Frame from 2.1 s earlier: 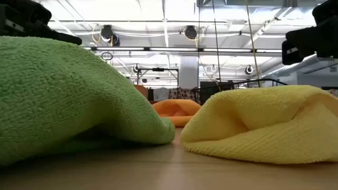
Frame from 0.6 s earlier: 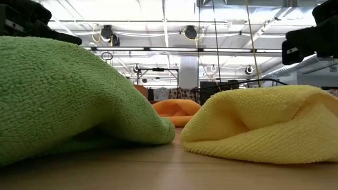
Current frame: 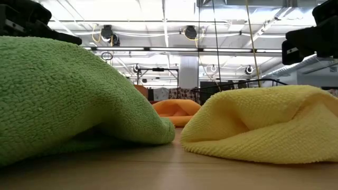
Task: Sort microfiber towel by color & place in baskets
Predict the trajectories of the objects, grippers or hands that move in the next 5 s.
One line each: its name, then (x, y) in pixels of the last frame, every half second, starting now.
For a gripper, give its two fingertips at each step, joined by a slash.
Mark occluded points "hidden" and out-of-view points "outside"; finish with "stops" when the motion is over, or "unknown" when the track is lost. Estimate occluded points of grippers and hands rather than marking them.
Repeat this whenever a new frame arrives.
robot's left gripper: (80, 44)/(79, 43) (80, 44)/(79, 43) (80, 44)/(79, 43) (81, 44)/(79, 43) (81, 44)/(79, 43) (81, 36)/(80, 35) (85, 21)/(84, 19) outside outside (110, 3)/outside (125, 30)/(122, 27)
robot's right gripper: (287, 36)/(287, 36) (287, 35)/(287, 35) (281, 15)/(281, 15) outside outside outside outside (228, 29)/(228, 29) (228, 75)/(228, 75) (238, 76)/(238, 76) (271, 65)/(265, 74)

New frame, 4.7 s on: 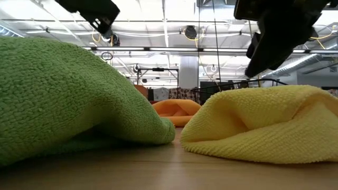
yellow microfiber towel: (267, 126) (267, 126) (269, 125) (271, 123) (263, 123) (245, 93) (226, 42) (213, 25) (201, 23) (192, 24) (191, 28)
robot's left gripper: (119, 16)/(117, 13) (130, 35)/(122, 26) (135, 36)/(122, 21) (135, 36)/(122, 21) (137, 31)/(125, 16) (143, 29)/(130, 13) (171, 1)/outside outside outside outside outside
robot's right gripper: (247, 73)/(246, 75) (283, 56)/(272, 74) (301, 45)/(277, 76) (294, 104)/(270, 114) (289, 162)/(273, 155) (280, 133)/(278, 133) (230, 17)/(229, 18) (223, 14)/(222, 15) outside (200, 0)/(199, 2) outside/(199, 1)

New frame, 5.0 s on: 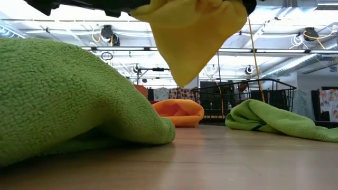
yellow microfiber towel: (191, 28) (184, 17) (173, 14) (163, 12) (150, 5) (149, 6) (158, 8) (158, 3) (158, 2) (155, 1) (141, 3)
robot's right gripper: outside/(199, 1) outside/(201, 5) outside outside outside outside outside outside outside outside (189, 2)/(193, 12)

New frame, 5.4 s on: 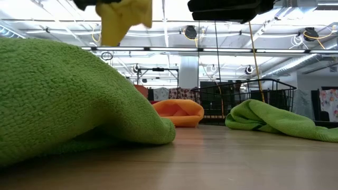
yellow microfiber towel: (124, 11) (116, 22) (115, 33) (113, 43) (111, 57) (109, 71) hidden hidden hidden hidden hidden
robot's left gripper: (120, 5)/(121, 4) (114, 20)/(114, 19) (116, 16)/(116, 16) (112, 39)/(112, 39) (107, 61)/(108, 61) (99, 71)/(100, 71) (101, 81)/(102, 82) (98, 89)/(101, 92) (87, 90)/(95, 97) (87, 81)/(96, 90) (92, 64)/(99, 58)
robot's right gripper: (189, 8)/(193, 17) (189, 11)/(193, 19) (185, 15)/(191, 23) (185, 16)/(190, 24) (185, 22)/(191, 28) (186, 23)/(191, 29) (188, 30)/(194, 35) (188, 30)/(194, 35) (188, 31)/(194, 36) (186, 32)/(192, 38) (181, 27)/(188, 36)

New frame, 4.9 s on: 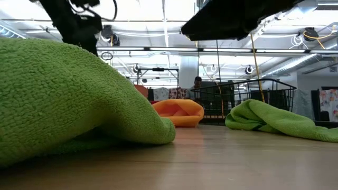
yellow microfiber towel: hidden hidden hidden hidden hidden (134, 25) (136, 21) (138, 13) (140, 6) (141, 4) (156, 6)
robot's left gripper: (90, 67)/(98, 65) (106, 47)/(105, 32) (107, 51)/(102, 42) (102, 49)/(91, 40) (106, 45)/(95, 35) (111, 39)/(103, 29) (122, 19)/outside (119, 29)/(107, 16) (130, 5)/outside (151, 16)/(145, 4) outside
robot's right gripper: (183, 30)/(190, 37) (173, 23)/(173, 39) (135, 40)/(143, 56) (95, 114)/(115, 114) (114, 121)/(115, 121) (137, 25)/(137, 26) outside outside outside outside outside

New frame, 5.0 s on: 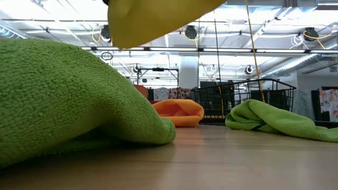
yellow microfiber towel: (156, 6) (156, 12) (153, 9) (150, 7) (149, 6) (149, 5) (152, 5) (150, 3) (150, 3) (148, 3) (139, 1)
robot's left gripper: outside (145, 18)/(132, 10) (117, 24)/(102, 3) (131, 2)/outside outside outside outside outside outside outside outside

